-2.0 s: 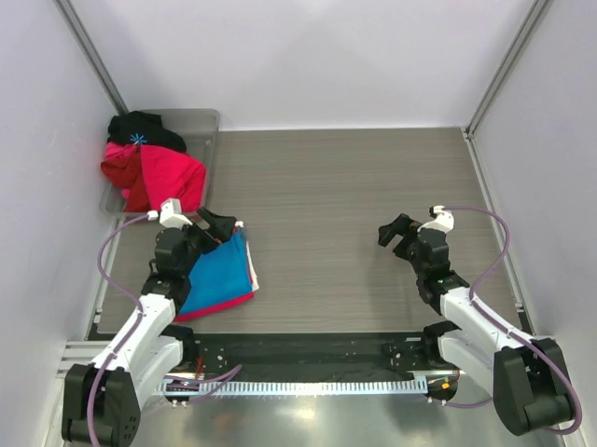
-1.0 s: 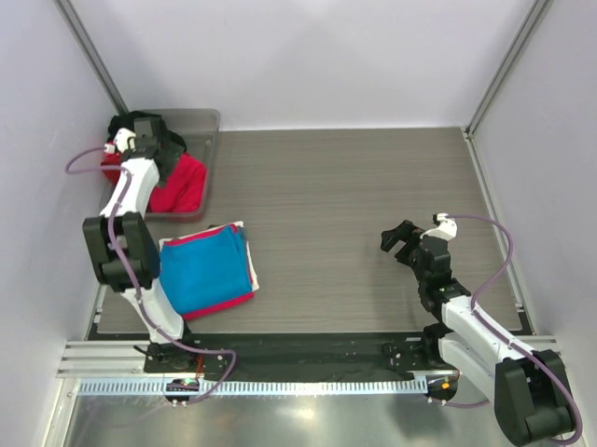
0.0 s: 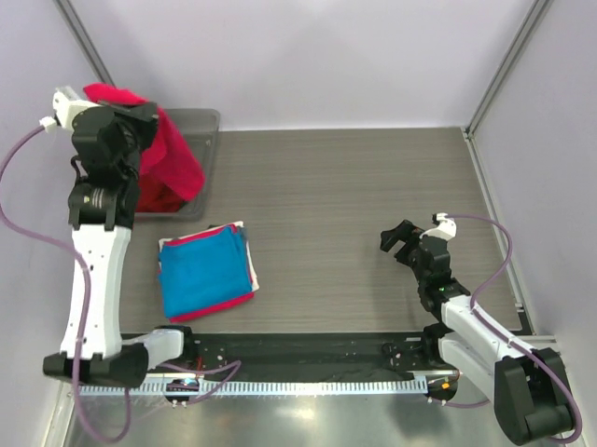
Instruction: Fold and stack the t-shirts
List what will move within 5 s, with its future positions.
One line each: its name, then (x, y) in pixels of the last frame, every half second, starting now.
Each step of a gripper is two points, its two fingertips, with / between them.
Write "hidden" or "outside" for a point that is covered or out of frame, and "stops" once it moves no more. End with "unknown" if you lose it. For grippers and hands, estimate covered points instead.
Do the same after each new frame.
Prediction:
bright red t-shirt: (159, 147) (323, 146) (393, 194) (393, 194) (393, 194) (393, 194) (410, 187) (425, 187) (427, 199) (437, 203) (452, 225)
robot's left gripper: (154, 104)/(154, 104) (330, 78)/(333, 75) (262, 203)/(287, 184) (275, 225)/(304, 219) (287, 225)/(316, 227) (287, 220)/(316, 222) (291, 223)/(320, 227) (323, 242)/(351, 259) (368, 217)/(400, 232) (383, 209)/(384, 210) (430, 279)/(430, 279)
robot's right gripper: (383, 233)/(408, 244) (389, 230)/(413, 242) (397, 230)/(421, 243) (425, 210)/(440, 227) (443, 216)/(453, 233) (446, 216)/(446, 216) (459, 137)/(459, 137) (439, 122)/(439, 122) (441, 137)/(441, 137) (471, 143)/(471, 143) (482, 149)/(482, 149)

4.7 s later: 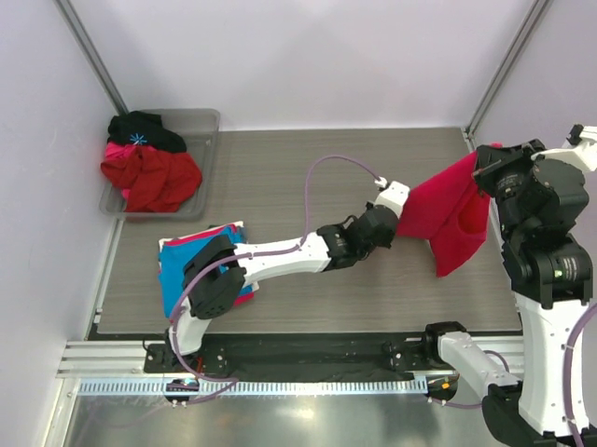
bright red t-shirt: (445, 210) (459, 238) (400, 175) (366, 185) (339, 194) (339, 194) (349, 203) (360, 211) stops
robot's left gripper: (391, 224)/(391, 224) (464, 284)/(464, 284) (341, 253)/(367, 256) (254, 252)/(284, 246) (246, 222)/(280, 216) (252, 230)/(284, 227) (251, 226)/(283, 223) (255, 226)/(286, 224) (280, 202)/(312, 201) (319, 186)/(344, 187) (318, 186)/(336, 184)
robot's right gripper: (481, 147)/(481, 147) (508, 124)/(508, 124) (354, 112)/(354, 112) (286, 189)/(312, 185) (390, 191)/(413, 201) (403, 197)/(418, 205) (431, 215)/(431, 215) (397, 230)/(411, 236) (417, 208)/(442, 227) (422, 231)/(443, 250) (417, 241)/(438, 259)

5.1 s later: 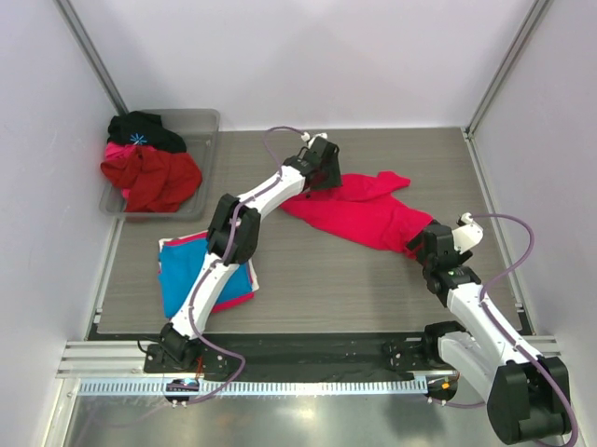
bright red t-shirt: (360, 211) (343, 200) (335, 193) (337, 207) (336, 217) (336, 217) (336, 217) (336, 217) (333, 216) (327, 218) (320, 222)
robot's left gripper: (327, 187)/(341, 185) (332, 189)/(332, 189) (278, 129)/(278, 129) (276, 157)/(276, 157) (279, 171)/(302, 163) (270, 194)/(296, 187) (274, 228)/(290, 224) (288, 221)/(289, 221) (281, 203)/(281, 203) (245, 224)/(245, 224) (239, 243)/(239, 243)
robot's right gripper: (418, 241)/(437, 259) (428, 248)/(428, 248) (432, 213)/(432, 213) (424, 237)/(429, 240) (415, 232)/(433, 244) (415, 229)/(431, 240) (414, 226)/(428, 236) (413, 226)/(427, 236) (412, 227)/(427, 237) (410, 230)/(426, 242) (405, 222)/(422, 234)

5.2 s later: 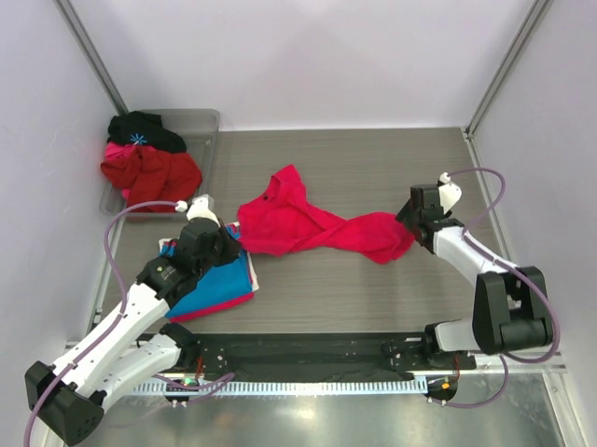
bright red t-shirt: (317, 223) (318, 221) (321, 216) (315, 237) (315, 237) (316, 227) (319, 208) (288, 202) (272, 214) (267, 219) (260, 226)
robot's left gripper: (239, 243)/(239, 243) (243, 240)/(243, 240) (236, 224)/(236, 224) (224, 233)/(224, 233) (223, 233)/(223, 233) (225, 234)/(225, 234) (229, 221)/(229, 221) (215, 213)/(215, 213) (216, 238)/(216, 238) (191, 225)/(191, 225) (184, 233)/(184, 233)
robot's right gripper: (405, 217)/(421, 228) (414, 211)/(414, 211) (410, 200)/(413, 202) (400, 240)/(414, 249) (381, 222)/(398, 230) (383, 232)/(394, 235) (399, 184)/(399, 184) (439, 187)/(441, 189) (377, 211)/(391, 219) (332, 199)/(345, 203) (303, 203)/(318, 206)

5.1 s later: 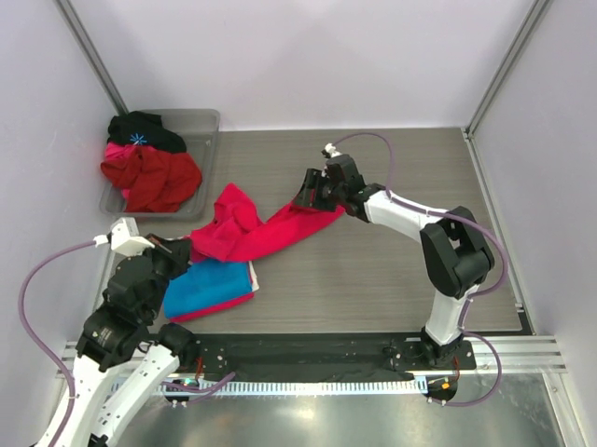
bright red t-shirt: (258, 227) (258, 227) (257, 227) (257, 227) (263, 225) (281, 218) (304, 227) (320, 233) (323, 233) (323, 232) (333, 220)
robot's left gripper: (189, 238)/(189, 238) (188, 242)/(188, 242) (186, 246)/(186, 246) (188, 248)/(188, 248) (189, 248)/(189, 248) (209, 232)/(209, 232) (222, 211)/(222, 211) (215, 233)/(215, 233) stops
robot's right gripper: (294, 203)/(309, 205) (269, 214)/(286, 218) (272, 220)/(289, 225) (281, 212)/(296, 217) (302, 217)/(302, 217) (347, 188)/(347, 188) (375, 206)/(390, 215) (378, 229)/(397, 239) (405, 231)/(420, 243) (414, 232)/(414, 232) (418, 165)/(418, 165)

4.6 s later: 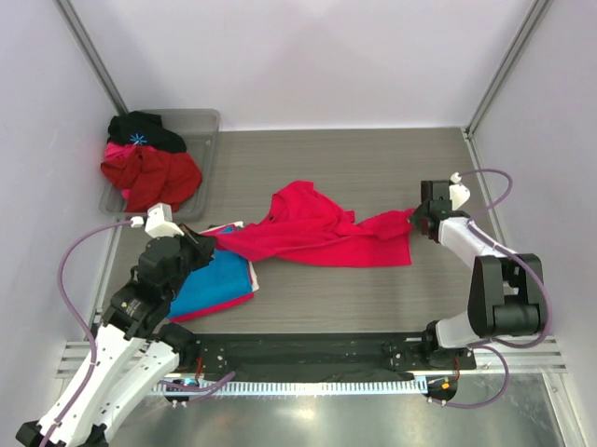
bright red t-shirt: (324, 232) (336, 216) (332, 220) (332, 220) (332, 220) (332, 220) (335, 218) (336, 190) (323, 160) (335, 192) (343, 246)
robot's left gripper: (214, 237)/(214, 237) (214, 237)/(214, 237) (216, 239)/(216, 239) (217, 240)/(217, 240) (217, 240)/(217, 240) (217, 240)/(217, 240) (219, 239)/(219, 239) (233, 167)/(233, 167) (175, 104)/(175, 104) (148, 45)/(148, 45) (266, 141)/(266, 141)
robot's right gripper: (417, 222)/(417, 222) (417, 155)/(424, 162) (407, 204)/(414, 210) (391, 212)/(399, 217) (396, 213)/(407, 219) (394, 216)/(401, 220) (401, 211)/(401, 211) (435, 160)/(435, 160) (492, 101)/(492, 101) (582, 89)/(582, 89) (468, 156)/(468, 156)

